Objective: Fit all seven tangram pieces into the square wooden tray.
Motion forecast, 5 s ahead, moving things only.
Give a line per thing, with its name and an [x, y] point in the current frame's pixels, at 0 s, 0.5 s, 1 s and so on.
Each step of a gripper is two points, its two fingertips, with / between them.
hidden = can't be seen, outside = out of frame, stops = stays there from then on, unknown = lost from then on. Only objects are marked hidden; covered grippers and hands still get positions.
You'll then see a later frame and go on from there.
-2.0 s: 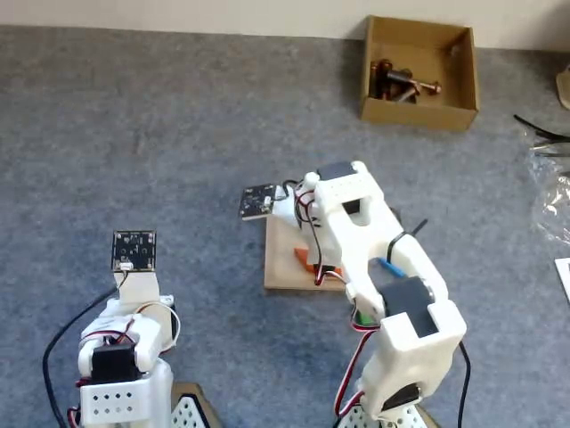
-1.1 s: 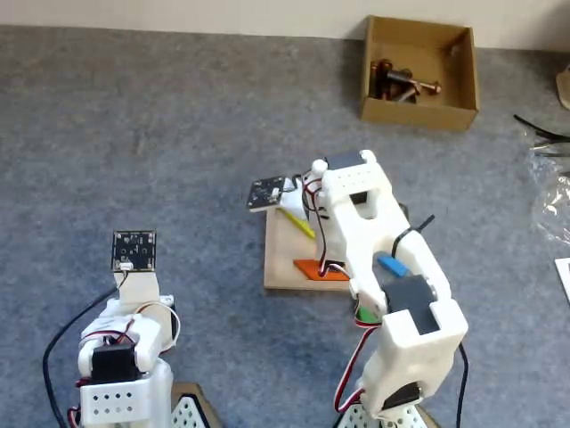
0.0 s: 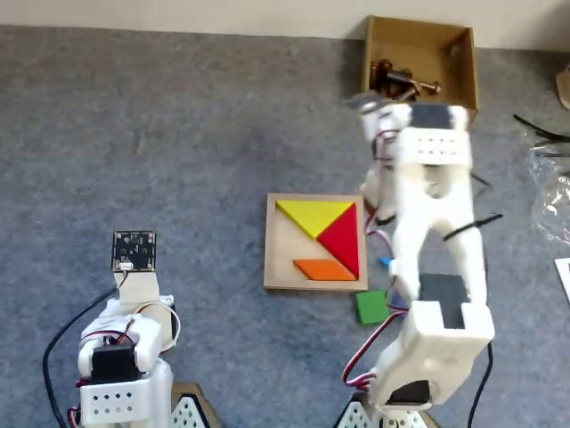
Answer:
right gripper: [388, 222]/[417, 206] [400, 230]/[430, 218] [411, 238]/[444, 231] [403, 258]/[435, 251] [395, 277]/[426, 271] [394, 277]/[425, 271] [392, 277]/[423, 271] [389, 278]/[420, 272] [392, 279]/[423, 275] [396, 278]/[428, 275] [397, 278]/[428, 276]

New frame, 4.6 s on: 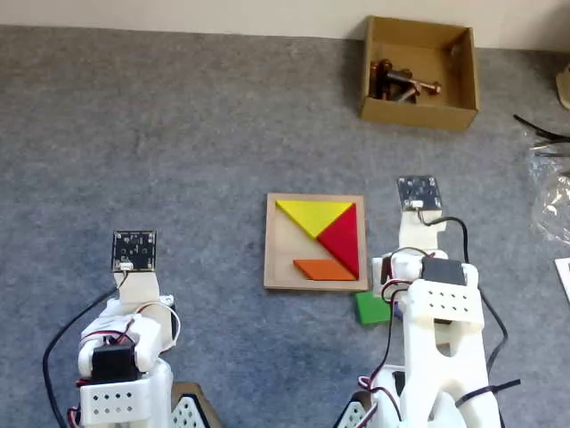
right gripper: [397, 278]/[428, 276] [397, 278]/[428, 276] [398, 278]/[430, 276] [404, 278]/[434, 277] [407, 282]/[433, 267] [407, 282]/[428, 262] [406, 283]/[425, 259] [405, 283]/[424, 259] [403, 283]/[422, 259] [395, 288]/[410, 262] [392, 288]/[405, 262]

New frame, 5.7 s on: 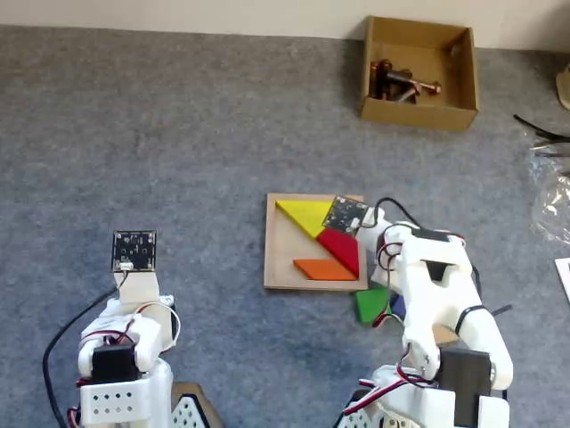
right gripper: [390, 286]/[402, 259] [395, 282]/[408, 255] [395, 296]/[407, 269] [400, 297]/[414, 271] [406, 288]/[422, 262] [410, 277]/[428, 252] [411, 269]/[431, 248] [407, 269]/[431, 253] [397, 270]/[425, 259] [396, 258]/[426, 253] [412, 250]/[443, 249]

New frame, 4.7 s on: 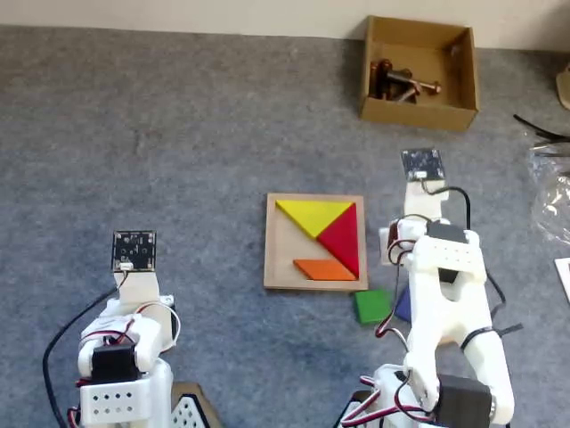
right gripper: [403, 252]/[435, 250] [418, 248]/[448, 249] [423, 233]/[453, 235] [421, 229]/[450, 229] [417, 233]/[446, 231] [419, 231]/[448, 229] [418, 240]/[447, 238] [416, 245]/[445, 243] [416, 239]/[445, 237] [412, 243]/[441, 239] [403, 246]/[432, 239]

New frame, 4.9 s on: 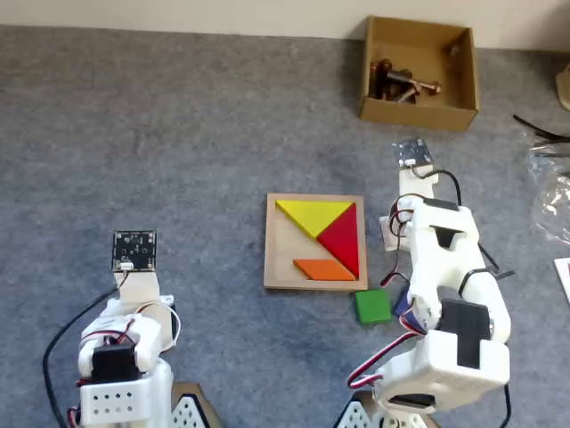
right gripper: [403, 246]/[432, 239] [403, 246]/[432, 239] [402, 254]/[430, 247] [403, 261]/[432, 254] [433, 261]/[463, 260] [468, 250]/[498, 251] [476, 226]/[501, 214] [461, 249]/[467, 221] [451, 252]/[447, 225] [445, 261]/[438, 233] [434, 265]/[427, 238]

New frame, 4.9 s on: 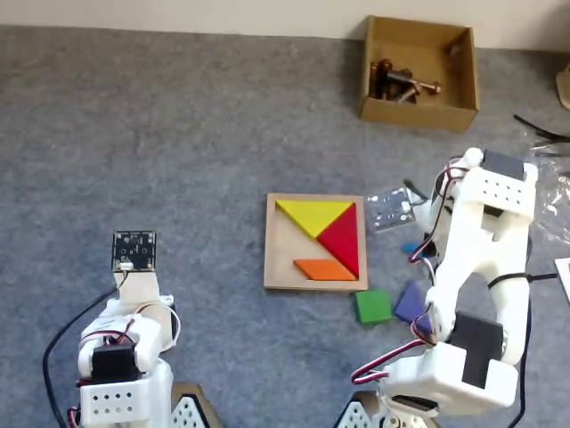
small light blue triangle piece: [421, 250] [421, 250] [421, 250] [421, 250] [419, 251] [415, 255] [411, 259] [411, 259] [410, 260] [407, 263] [404, 265]
right gripper: [435, 265]/[427, 238] [431, 267]/[427, 240] [430, 269]/[426, 241] [429, 272]/[426, 243] [427, 273]/[425, 247] [426, 273]/[425, 256] [425, 272]/[425, 263] [424, 271]/[426, 264] [421, 268]/[424, 261] [415, 261]/[420, 256] [408, 255]/[416, 251]

